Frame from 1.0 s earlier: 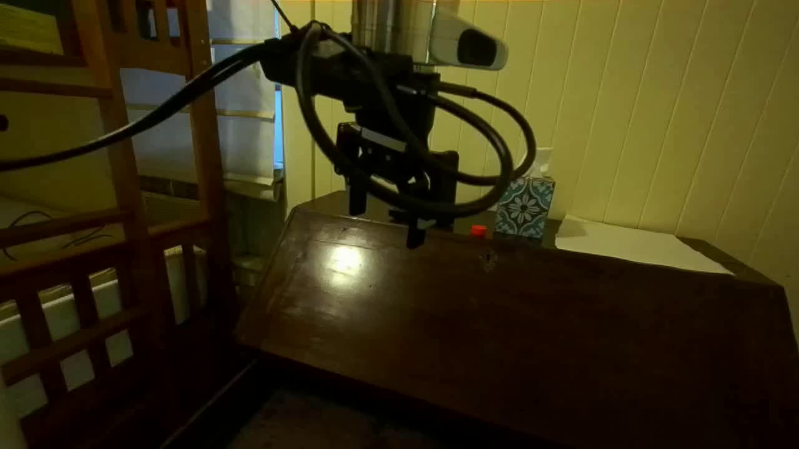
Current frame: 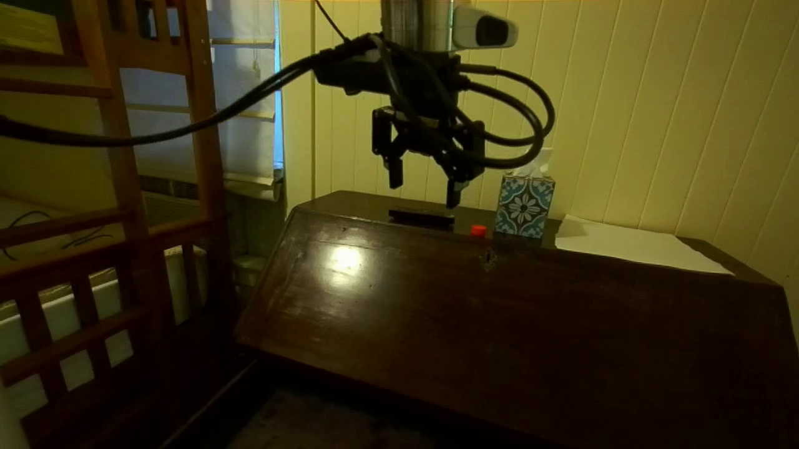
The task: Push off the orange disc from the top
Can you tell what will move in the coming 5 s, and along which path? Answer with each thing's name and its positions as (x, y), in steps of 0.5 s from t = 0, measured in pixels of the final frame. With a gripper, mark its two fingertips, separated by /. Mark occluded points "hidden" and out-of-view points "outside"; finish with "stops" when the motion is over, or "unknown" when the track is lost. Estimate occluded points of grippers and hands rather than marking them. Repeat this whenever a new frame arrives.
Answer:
gripper: (454, 207)/(401, 189) (486, 176)/(452, 173) (483, 173)/(475, 173) (480, 175)/(480, 175) (478, 185)/(478, 185) (478, 196)/(478, 196) (478, 211)/(477, 211) (479, 224)/(479, 224) (479, 228)/(479, 228) (478, 233)/(477, 233) (477, 237)/(477, 237)

